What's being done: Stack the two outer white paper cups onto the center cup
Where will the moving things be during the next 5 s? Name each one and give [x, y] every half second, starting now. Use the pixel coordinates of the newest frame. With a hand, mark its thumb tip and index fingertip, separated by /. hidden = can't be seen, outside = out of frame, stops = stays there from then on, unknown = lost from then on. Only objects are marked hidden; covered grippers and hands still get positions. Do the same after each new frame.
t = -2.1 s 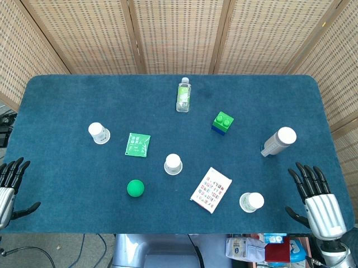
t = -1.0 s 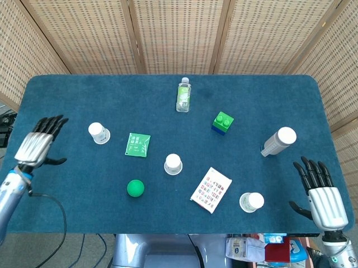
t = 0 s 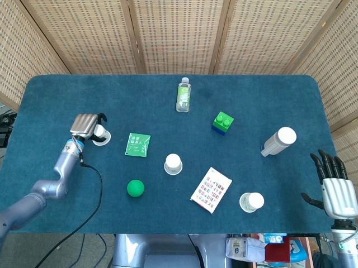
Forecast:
white paper cup: [101, 135] [100, 133] [127, 137] [158, 155] [169, 157] [171, 156] [170, 157] [169, 157] [171, 160] [173, 163] [173, 163]
left robot hand: [105, 139]/[106, 121] [104, 137]/[105, 119] [131, 143]/[134, 123] [162, 162]/[168, 143] [172, 165]/[179, 146] [173, 164]/[180, 145] [172, 163]/[184, 131] [165, 156]/[176, 119] [167, 154]/[178, 118] [162, 153]/[173, 115] [115, 150]/[116, 110]
right robot hand: [302, 194]/[311, 154] [302, 194]/[312, 154] [301, 193]/[311, 154] [302, 193]/[312, 154] [305, 193]/[317, 153] [307, 193]/[320, 152] [307, 192]/[320, 152] [307, 193]/[319, 152] [307, 192]/[320, 152] [306, 193]/[317, 153] [291, 201]/[294, 160]

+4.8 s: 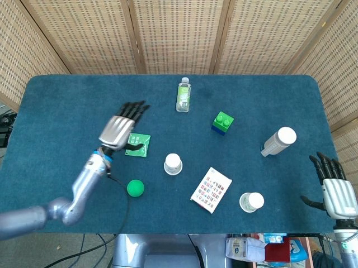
white paper cup: [251, 202] [251, 202] [251, 202] [251, 202] [252, 203] [247, 195] [221, 170] [186, 163] [174, 161] stops
left robot hand: [143, 145]/[150, 106] [72, 158]/[65, 117] [51, 167]/[37, 126] [47, 169]/[33, 126] [47, 169]/[33, 126] [49, 170]/[36, 127] [50, 170]/[38, 127] [50, 171]/[38, 128] [49, 170]/[36, 128] stops
right robot hand: [301, 196]/[309, 156] [275, 208]/[271, 166] [254, 213]/[240, 182] [256, 214]/[242, 185] [254, 213]/[246, 192] [248, 204]/[244, 187] [223, 179]/[216, 164] [188, 170]/[180, 156] [176, 169]/[167, 155] [174, 169]/[166, 156] [176, 169]/[159, 146]

